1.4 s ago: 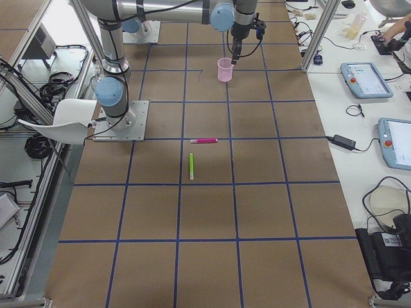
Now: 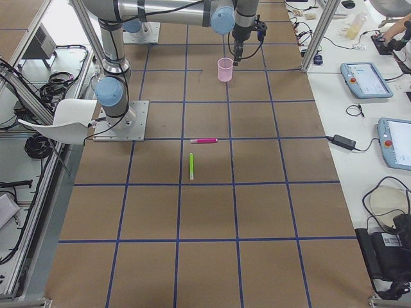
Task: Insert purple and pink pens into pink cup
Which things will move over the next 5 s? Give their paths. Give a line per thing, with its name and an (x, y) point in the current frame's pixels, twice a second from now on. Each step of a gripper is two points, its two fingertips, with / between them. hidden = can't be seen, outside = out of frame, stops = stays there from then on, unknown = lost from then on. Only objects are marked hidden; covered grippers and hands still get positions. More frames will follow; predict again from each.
pink pen: (204, 141) (204, 141) (204, 141) (204, 141) (204, 141) (204, 141) (204, 140) (205, 140) (214, 123) (228, 98) (231, 80)
robot's left gripper: outside outside outside outside outside/(205, 0) (215, 4)/(204, 6) (212, 7)/(201, 7) (211, 9)/(201, 10) (208, 11)/(204, 11) (209, 6)/(208, 6) outside
robot's right gripper: (235, 54)/(235, 66) (236, 54)/(235, 67) (236, 68)/(235, 81) (232, 94)/(231, 107) (222, 119)/(222, 133) (212, 131)/(213, 144) (212, 135)/(212, 146) (213, 140)/(213, 142) (223, 130)/(223, 133) (239, 89)/(240, 91) (240, 59)/(241, 61)

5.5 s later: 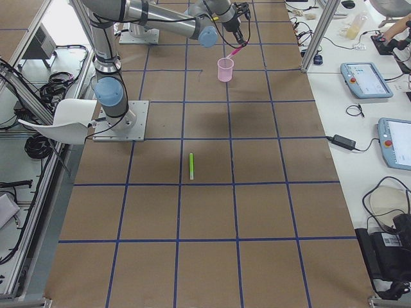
pink pen: (235, 52) (240, 53) (235, 58) (231, 62) (229, 64) (226, 66) stops
robot's left gripper: outside outside outside outside outside outside (220, 8)/(220, 8) (221, 25)/(220, 26) (220, 38)/(219, 39) (221, 45)/(220, 45) (222, 52)/(221, 52)
robot's right gripper: (243, 45)/(244, 47) (249, 46)/(250, 49) (243, 51)/(244, 53) (241, 54)/(242, 56) (245, 50)/(246, 61) (243, 52)/(243, 65) (231, 43)/(230, 56) (227, 49)/(227, 61) (225, 52)/(225, 65) (226, 53)/(226, 66) (227, 57)/(227, 70)

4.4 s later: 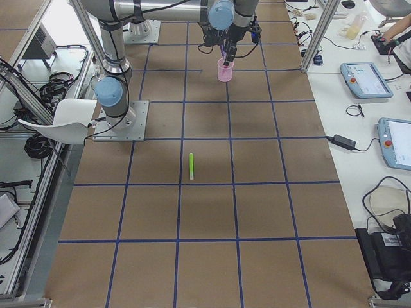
purple pen: (222, 52) (222, 56) (223, 61) (223, 65) stops
robot's left gripper: (221, 44)/(219, 44) (222, 51)/(220, 51) (227, 47)/(219, 50) (235, 20)/(220, 28) outside outside outside outside outside stops
robot's right gripper: (225, 53)/(226, 66) (227, 56)/(227, 69) (228, 58)/(227, 71) (229, 59)/(229, 72) (229, 55)/(229, 68) (227, 46)/(228, 59) (226, 45)/(227, 58) (230, 45)/(230, 59) (233, 46)/(233, 59) stops

